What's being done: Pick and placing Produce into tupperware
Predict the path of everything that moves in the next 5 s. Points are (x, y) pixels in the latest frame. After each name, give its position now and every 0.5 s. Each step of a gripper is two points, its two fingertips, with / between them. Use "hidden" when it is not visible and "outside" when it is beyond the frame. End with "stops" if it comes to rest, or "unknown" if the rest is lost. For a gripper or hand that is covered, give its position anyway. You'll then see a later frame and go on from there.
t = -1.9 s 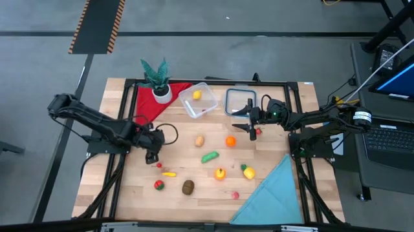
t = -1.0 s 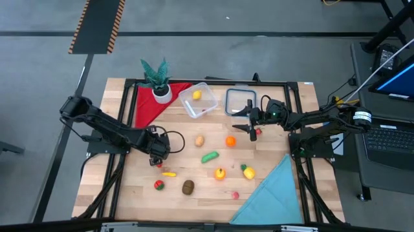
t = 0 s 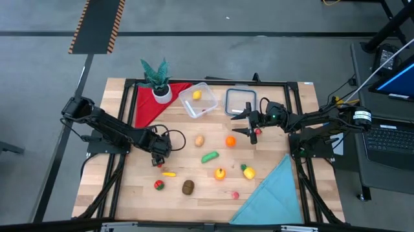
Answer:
small dark berry: hidden hidden hidden hidden hidden (184, 117) (185, 111) (191, 106) (197, 100) (199, 96) hidden
robot's left gripper: (158, 145)/(160, 151) (159, 146)/(160, 149) (163, 142)/(164, 145) (176, 127)/(177, 130) (188, 119)/(188, 122) (185, 116)/(186, 119) (185, 109)/(186, 112) (193, 104)/(194, 107) (198, 94)/(199, 97) (201, 91)/(202, 94) (201, 95)/(203, 98)
robot's right gripper: (232, 130)/(231, 120) (232, 130)/(231, 120) (232, 130)/(231, 120) (232, 130)/(231, 120) (232, 130)/(231, 120) (232, 130)/(230, 120) (233, 109)/(237, 101) stops

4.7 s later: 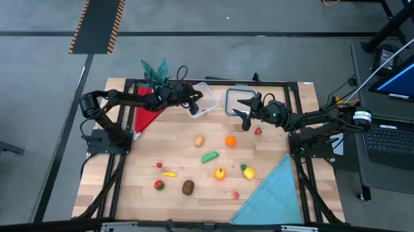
small dark berry: (201, 95) hidden hidden hidden hidden hidden hidden hidden (198, 104) stops
robot's left gripper: (201, 93)/(203, 96) (200, 96)/(201, 98) (199, 96)/(200, 99) (199, 100)/(200, 102) (198, 100)/(199, 102) (198, 101)/(199, 104) (200, 94)/(203, 100) (205, 96)/(206, 102) (198, 108)/(199, 114) (195, 115)/(196, 120) (196, 117)/(196, 121)
robot's right gripper: (233, 109)/(237, 101) (233, 110)/(237, 101) (233, 110)/(237, 102) (233, 110)/(237, 102) (233, 110)/(237, 102) (233, 110)/(237, 102) (233, 111)/(237, 102) (234, 110)/(237, 101) (246, 114)/(249, 104) (251, 125)/(253, 116) (253, 127)/(254, 119)

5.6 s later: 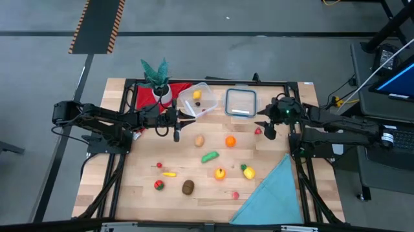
red strawberry: (258, 131) (258, 131) (258, 131) (258, 131) (258, 131) (257, 131) (255, 130) (254, 130) (254, 129) (252, 128) (247, 125)
robot's right gripper: (255, 122)/(257, 114) (259, 122)/(261, 115) (262, 135)/(265, 128) (264, 134)/(266, 127) (264, 130)/(267, 123) (264, 132)/(266, 124) (263, 133)/(264, 125) (260, 131)/(261, 124) (260, 130)/(260, 126) (260, 128)/(260, 128) (253, 127)/(253, 127)

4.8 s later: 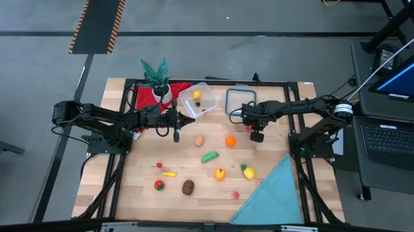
red strawberry: (249, 128) (243, 121) (239, 114) (240, 112) (237, 112) (230, 114) (219, 114) (210, 115) (207, 115) stops
robot's left gripper: (195, 120)/(195, 120) (195, 119)/(196, 121) (195, 119)/(195, 122) (195, 120)/(195, 121) (195, 120)/(195, 120) (195, 113)/(196, 119) (196, 110)/(197, 118) (202, 111)/(204, 119) (205, 111)/(206, 120) (209, 112)/(210, 120) (209, 114)/(210, 119)
robot's right gripper: (255, 127)/(255, 127) (248, 122)/(248, 122) (239, 115)/(239, 115) (240, 112)/(240, 112) (236, 114)/(236, 114) (230, 115)/(230, 115) (218, 114)/(218, 114) (207, 115)/(207, 115) stops

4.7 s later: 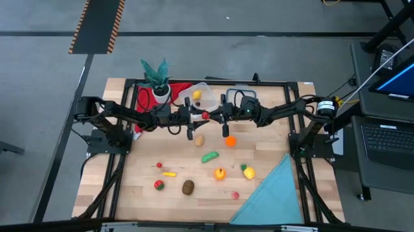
red strawberry: (206, 115) (205, 115) (205, 114) (204, 113) (202, 109) (201, 105) (198, 97) (197, 94) (196, 94) (195, 96) (196, 99)
robot's left gripper: (209, 113)/(210, 121) (209, 114)/(209, 119) (209, 114)/(209, 119) (208, 113)/(209, 116) (206, 110)/(207, 114) (205, 106)/(206, 109) (201, 96)/(202, 99) (199, 94)/(200, 96) (196, 93)/(198, 97) (194, 96)/(196, 99) (196, 99)/(198, 103)
robot's right gripper: (205, 116)/(205, 116) (205, 116)/(205, 116) (205, 119)/(205, 115) (208, 116)/(208, 109) (220, 115)/(220, 107) (233, 121)/(233, 113) stops

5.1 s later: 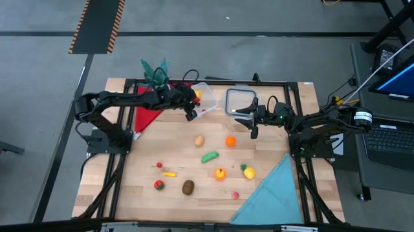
red strawberry: (196, 100) (198, 101) (200, 101) (200, 101) (200, 103) (201, 106) stops
robot's left gripper: (196, 100)/(198, 103) (197, 101)/(198, 104) (201, 101)/(202, 104) (198, 98)/(200, 103) (198, 97)/(200, 103) (197, 99)/(199, 106) (194, 123)/(193, 130) (192, 132)/(191, 139) (191, 122)/(192, 129) (193, 124)/(195, 132) (195, 130)/(199, 136)

